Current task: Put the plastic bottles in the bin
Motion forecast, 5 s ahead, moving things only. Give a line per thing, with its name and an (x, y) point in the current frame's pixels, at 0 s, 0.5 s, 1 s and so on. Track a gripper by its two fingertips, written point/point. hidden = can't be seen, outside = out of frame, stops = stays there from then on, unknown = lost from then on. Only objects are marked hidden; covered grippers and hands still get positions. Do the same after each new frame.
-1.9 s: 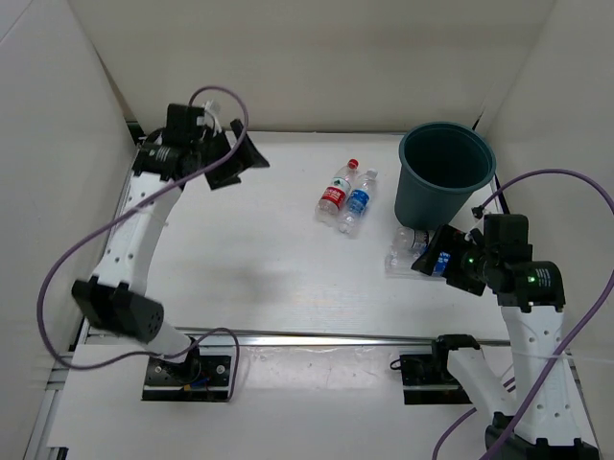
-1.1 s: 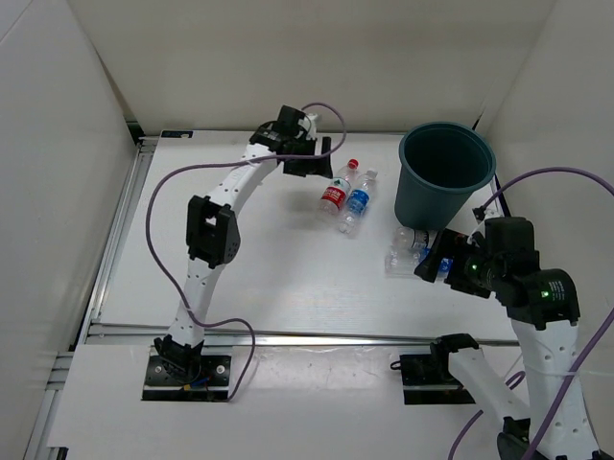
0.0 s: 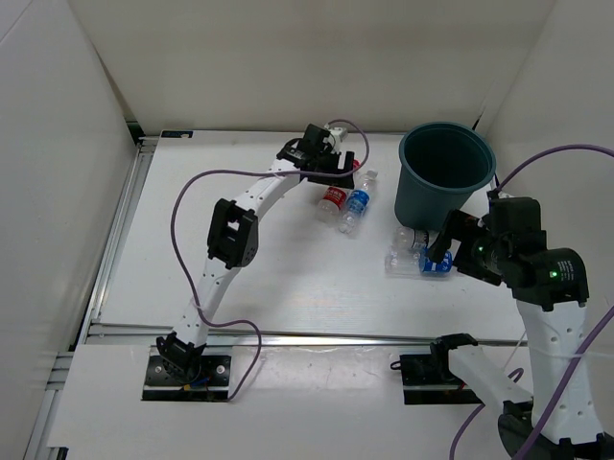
red-label plastic bottle: (337, 191) (338, 193) (319, 150) (353, 97) (408, 92) (424, 107) (439, 120) (448, 145) (447, 187) (441, 189) (436, 191)
robot's left gripper: (329, 182)/(353, 186) (330, 194)/(348, 197) (313, 170)/(330, 170) (350, 45)/(361, 38) (407, 107)/(412, 94) (421, 116)/(429, 106) (430, 127)/(442, 122) (434, 133)/(455, 132) (427, 133)/(454, 138) (324, 170)/(360, 181) (219, 228)/(260, 231)
robot's right gripper: (427, 253)/(465, 267) (430, 251)/(468, 265) (430, 251)/(467, 266) (441, 247)/(478, 266) (466, 245)/(501, 270) (469, 245)/(503, 271) (469, 244)/(505, 267) (464, 241)/(500, 263) (460, 250)/(496, 271) (444, 267)/(477, 291) (438, 277)/(451, 312)

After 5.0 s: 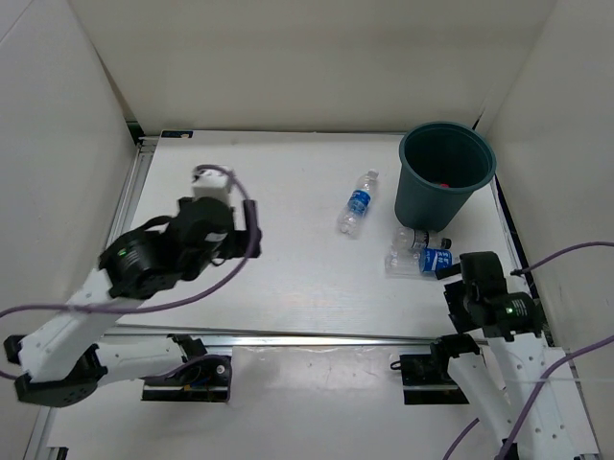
square dark-blue-label bottle: (423, 262) (423, 262) (423, 262) (423, 262) (423, 261) (422, 257) (422, 260) (420, 265) (441, 187) (465, 103) (452, 131)
robot's left gripper: (219, 229)/(260, 231) (177, 230)/(221, 228) (73, 219)/(124, 201) (51, 227)/(104, 205) (48, 242)/(100, 219) (45, 252)/(97, 228) (55, 254)/(106, 232) (65, 255)/(116, 235) (69, 255)/(119, 235) (80, 252)/(130, 237) (97, 242)/(146, 231)
robot's right gripper: (438, 277)/(451, 312) (439, 283)/(441, 319) (435, 282)/(437, 317) (436, 260)/(438, 294) (430, 244)/(434, 276) (422, 237)/(428, 268) (422, 245)/(426, 274) (419, 259)/(423, 281) (429, 186)/(435, 206) (474, 71)/(487, 91) (447, 99)/(474, 119)

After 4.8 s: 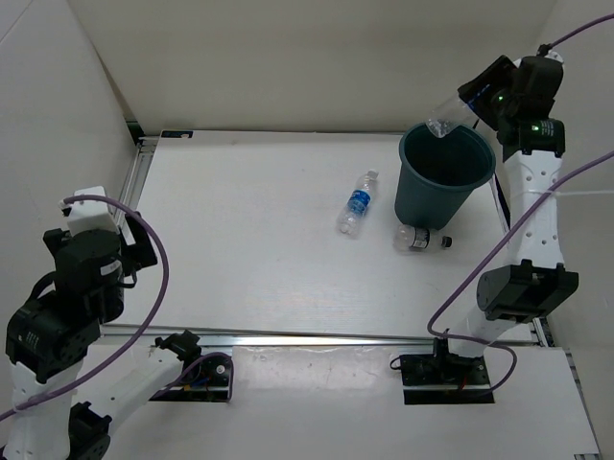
square dark-blue-label bottle: (462, 107) (437, 167) stops
small black-label bottle: (421, 239) (421, 239) (421, 239) (421, 239) (421, 239) (420, 238) (422, 238) (419, 243) (417, 247) (433, 256) (449, 262)
robot's left gripper: (90, 244)/(140, 233) (107, 237)/(155, 229) (106, 238)/(153, 227) (103, 250)/(149, 236) (103, 255)/(149, 240) (103, 255)/(149, 241) (101, 255)/(148, 240) (102, 255)/(148, 240) (102, 259)/(148, 244) (110, 251)/(157, 240) (111, 251)/(157, 242)
robot's right gripper: (462, 88)/(481, 105) (464, 112)/(492, 138) (463, 248)/(453, 281) (446, 235)/(437, 266) (439, 232)/(434, 260) (432, 228)/(431, 245) (432, 225)/(432, 249) (432, 228)/(433, 244) (430, 235)/(433, 249) (425, 234)/(429, 243) (432, 239)/(451, 258)

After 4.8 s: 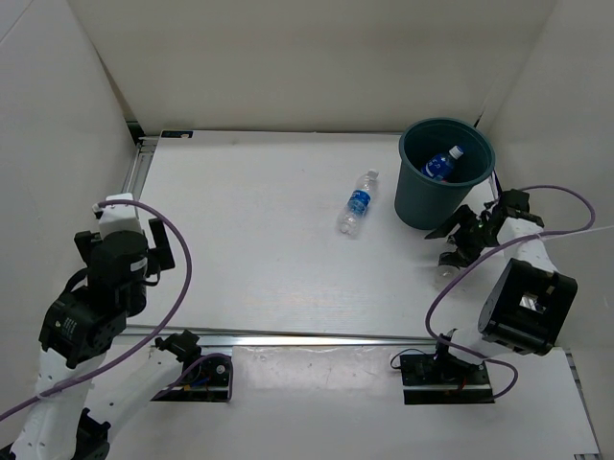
small black-label bottle: (448, 263) (453, 262) (454, 263) (445, 270) (433, 244) (426, 199) (442, 131) hidden hidden hidden hidden
robot's left gripper: (112, 249)/(159, 239) (107, 254)/(153, 243) (111, 254)/(157, 244) (111, 253)/(158, 244) (110, 252)/(156, 243) (123, 247)/(168, 238) (130, 233)/(175, 224) (160, 216)/(202, 213) (271, 132)/(301, 130) (323, 166)/(343, 163) (354, 176)/(377, 180)
robot's right gripper: (427, 237)/(442, 258) (443, 223)/(463, 241) (446, 235)/(468, 254) (441, 260)/(462, 278) (440, 261)/(456, 276) (414, 195)/(432, 209) (450, 98)/(467, 114) (450, 116)/(478, 137) (452, 128)/(479, 152) (491, 134)/(521, 161) (490, 149)/(523, 174)

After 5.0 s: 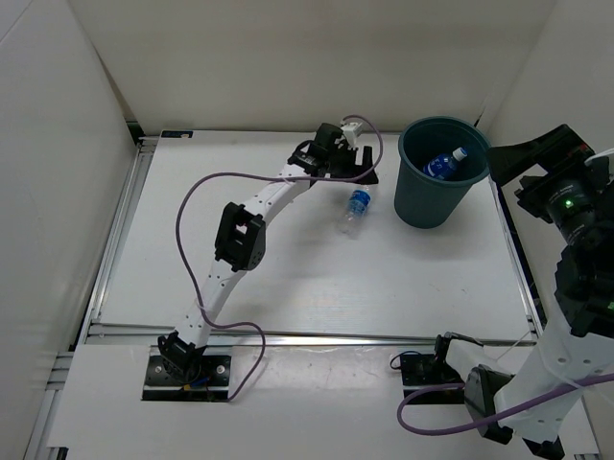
round light-blue-label bottle: (358, 202) (349, 213) (343, 195) (359, 58) (402, 78) (420, 107) (431, 121) (422, 127) (429, 148) (440, 168) (441, 171)
square dark-blue-label bottle: (438, 168) (438, 168) (438, 168) (438, 168) (438, 168) (438, 168) (438, 168) (437, 170) (433, 179) stops
dark teal bin: (442, 171) (442, 171) (442, 171) (442, 171) (442, 171) (442, 171) (442, 171) (437, 172) (428, 179) stops
robot's left gripper: (354, 176)/(377, 180) (350, 195)/(372, 198) (339, 208)/(352, 210) (354, 35)/(369, 33) (401, 89)/(411, 84) (413, 98)/(422, 92) (431, 112)/(444, 109) (417, 122)/(431, 119) (412, 128)/(438, 130) (398, 82)/(433, 97) (227, 188)/(266, 191)
robot's right gripper: (490, 149)/(523, 174) (486, 156)/(520, 180) (475, 165)/(508, 187) (483, 182)/(517, 204) (499, 198)/(537, 217) (478, 198)/(512, 215) (471, 202)/(505, 215) (456, 209)/(493, 213) (461, 191)/(492, 207) (513, 191)/(541, 227) (480, 191)/(507, 221)

